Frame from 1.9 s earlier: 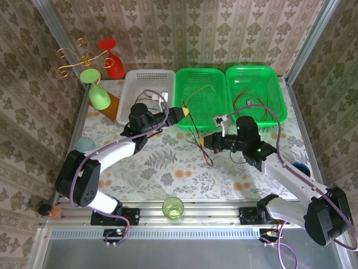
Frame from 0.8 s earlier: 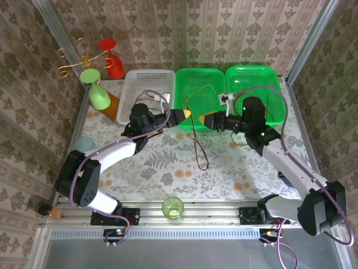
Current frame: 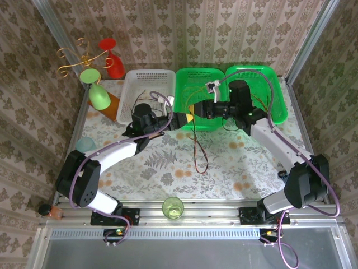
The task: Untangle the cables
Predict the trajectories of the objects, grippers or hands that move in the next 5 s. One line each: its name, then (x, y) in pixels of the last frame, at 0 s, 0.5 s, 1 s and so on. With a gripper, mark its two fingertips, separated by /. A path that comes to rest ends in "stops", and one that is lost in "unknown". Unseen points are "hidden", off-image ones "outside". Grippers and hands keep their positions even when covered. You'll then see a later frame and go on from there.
black cable: (199, 145) (199, 145) (199, 145) (197, 143) (194, 139) (184, 129) (168, 122) (162, 121) (160, 120) (157, 122) (149, 124)
red cable: (198, 146) (198, 146) (198, 146) (197, 145) (198, 142) (199, 133) (197, 122) (204, 119) (212, 118) (215, 119) (219, 118)
robot's left gripper: (192, 117)/(192, 117) (192, 117)/(192, 117) (192, 117)/(192, 117) (188, 116)/(189, 116) (178, 114)/(178, 114) (159, 115)/(159, 115) (143, 114)/(143, 114) (136, 115)/(136, 115) (129, 117)/(129, 117) (122, 120)/(122, 120) (109, 121)/(109, 121)
robot's right gripper: (190, 108)/(193, 108) (189, 110)/(191, 110) (190, 110)/(190, 110) (192, 110)/(192, 110) (202, 107)/(203, 106) (222, 106)/(222, 106) (237, 105)/(237, 105) (247, 105)/(247, 105) (254, 106)/(254, 106) (258, 107)/(259, 107) (265, 110)/(266, 110)

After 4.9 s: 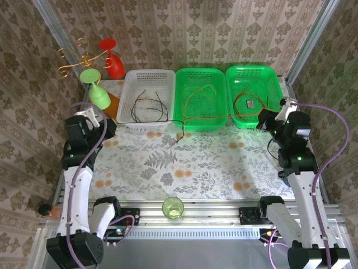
black cable: (149, 122) (149, 129) (140, 131) (133, 135) (121, 146) (129, 131) (141, 108) (143, 89) (136, 75) (136, 67) (141, 62)
red cable: (218, 117) (222, 124) (232, 129) (237, 137) (249, 150) (246, 149) (244, 148) (243, 146) stops
robot's left gripper: (114, 121)/(114, 121) (97, 125)/(97, 125) (88, 127)/(89, 127) (74, 131)/(74, 131) (71, 126)/(71, 126) (98, 102)/(98, 102) (115, 75)/(115, 75) (115, 47)/(115, 47) (108, 26)/(108, 26) (111, 12)/(111, 12) outside
robot's right gripper: (263, 109)/(263, 109) (282, 113)/(282, 113) (300, 121)/(300, 121) (312, 131)/(312, 131) (318, 136)/(318, 136) (305, 121)/(305, 122) (299, 116)/(299, 116) (296, 110)/(296, 111) (296, 108)/(296, 108) (296, 106)/(296, 106) (297, 105)/(297, 105)

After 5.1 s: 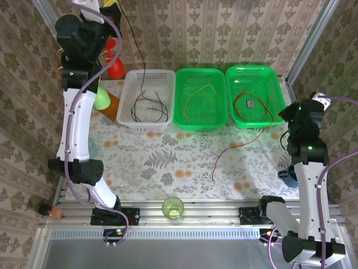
black cable: (142, 61) (150, 92) (153, 107) (152, 110) stops
red cable: (243, 145) (243, 145) (243, 145) (243, 144) (247, 139) (258, 119) (266, 98) (264, 90) (263, 82) (261, 89) (256, 107)
robot's left gripper: (115, 0)/(115, 0) (140, 47)/(140, 47) (151, 88)/(151, 88) (152, 105)/(153, 105) (142, 94)/(156, 95) (140, 95)/(155, 96) (161, 101)/(175, 106) (172, 107)/(184, 114) (178, 107)/(190, 115) (182, 108)/(194, 116) (184, 107)/(196, 115)
robot's right gripper: (297, 105)/(297, 105) (297, 105)/(297, 105) (296, 105)/(297, 105) (297, 105)/(297, 105) (299, 96)/(299, 97) (298, 71)/(298, 71) (308, 35)/(308, 35) outside outside (277, 45)/(278, 45) (266, 79)/(266, 80)

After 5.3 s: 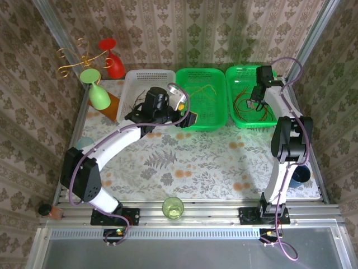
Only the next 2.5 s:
robot's left gripper: (184, 107)/(196, 116) (184, 108)/(196, 117) (187, 110)/(198, 120) (163, 107)/(177, 116) (119, 122)/(139, 124) (108, 130)/(128, 131)
robot's right gripper: (263, 99)/(263, 99) (259, 111)/(264, 113) (256, 92)/(275, 101) (248, 109)/(269, 116) (242, 131)/(263, 133) (246, 126)/(266, 129)

